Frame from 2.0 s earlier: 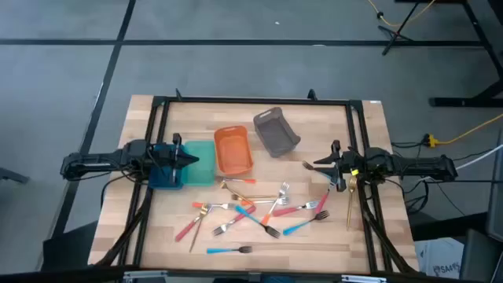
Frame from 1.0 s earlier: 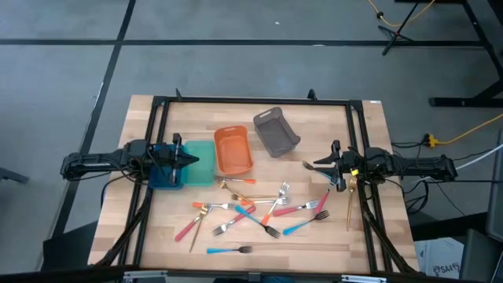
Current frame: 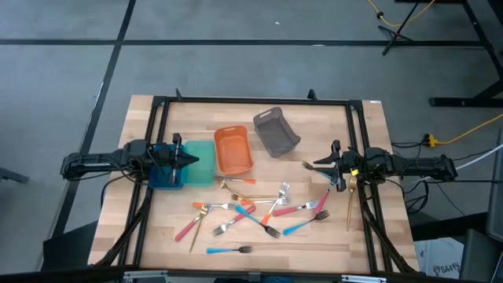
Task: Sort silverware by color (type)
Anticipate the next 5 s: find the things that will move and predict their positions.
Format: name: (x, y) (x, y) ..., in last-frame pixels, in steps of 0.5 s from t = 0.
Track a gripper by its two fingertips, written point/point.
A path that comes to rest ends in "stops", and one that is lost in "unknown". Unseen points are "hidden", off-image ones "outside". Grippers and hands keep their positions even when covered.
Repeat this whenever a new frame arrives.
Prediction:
robot's right gripper: (314, 168)/(313, 164) (314, 167)/(313, 163) (314, 164)/(314, 155) (314, 166)/(314, 152) (321, 152)/(323, 139) (324, 144)/(328, 131) (318, 144)/(325, 131) (317, 157)/(323, 144) (323, 185)/(322, 172) (326, 193)/(321, 180) (331, 195)/(323, 183)

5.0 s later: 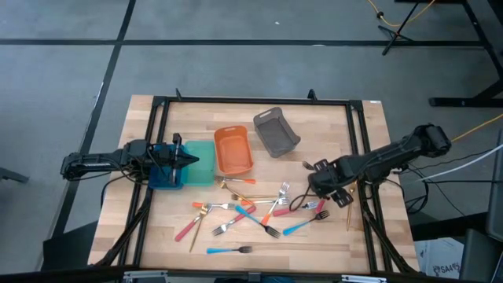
robot's right gripper: (331, 195)/(323, 183) (332, 196)/(324, 185) (331, 196)/(323, 185) (331, 196)/(323, 185) (331, 196)/(323, 185) (332, 197)/(323, 186) (332, 197)/(324, 186) (328, 195)/(323, 189) (327, 194)/(324, 191) stops

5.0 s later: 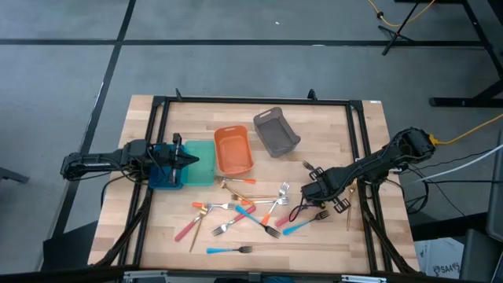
pink-handled silver fork: (321, 197) (317, 198) (296, 192) (265, 170) (247, 153) (243, 149) (243, 151) (242, 152) (237, 154) stops
robot's right gripper: (328, 194)/(327, 194) (324, 195)/(324, 194) (301, 190)/(301, 189) (253, 167)/(253, 166) (238, 154)/(238, 153) stops

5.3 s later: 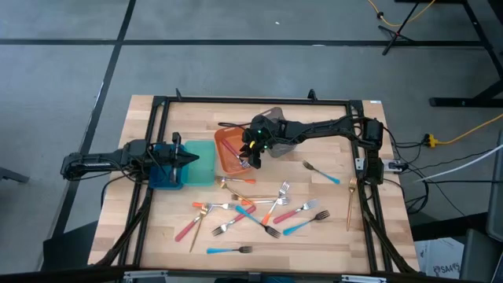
robot's right gripper: (240, 156)/(241, 151) (238, 155)/(239, 150) (244, 151)/(244, 146) (268, 142)/(269, 136) (300, 142)/(301, 137) (320, 158)/(322, 154) (320, 167)/(323, 163) (316, 171)/(319, 167) (316, 171)/(319, 168) stops

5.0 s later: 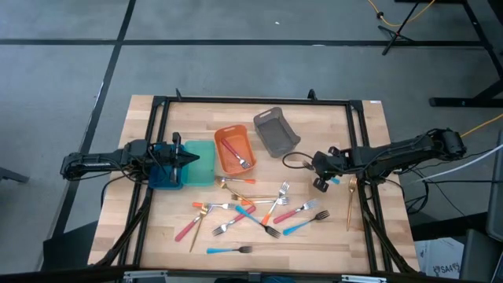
blue-handled dark fork: (321, 172) (321, 172) (321, 172) (321, 172) (321, 172) (320, 172) (314, 175) (297, 161) (290, 132) (285, 129) (281, 128)
robot's right gripper: (316, 172)/(316, 170) (315, 170)/(318, 165) (316, 173)/(319, 168) (317, 174)/(319, 169) (318, 172)/(319, 171) (317, 172)/(317, 172) (310, 174)/(310, 174) (291, 159)/(291, 159) (284, 130)/(284, 130) (277, 121)/(277, 121) (275, 127)/(275, 127)

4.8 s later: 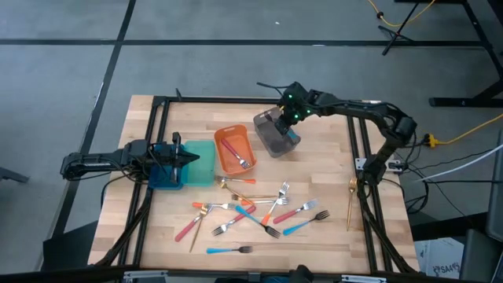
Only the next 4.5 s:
robot's left gripper: (200, 157)/(200, 158) (200, 157)/(200, 157) (200, 157)/(200, 157) (200, 157)/(200, 157) (200, 157)/(200, 157) (200, 157)/(200, 157) (200, 157)/(200, 157) (199, 155)/(199, 155) (198, 149)/(197, 156) (196, 145)/(194, 153)

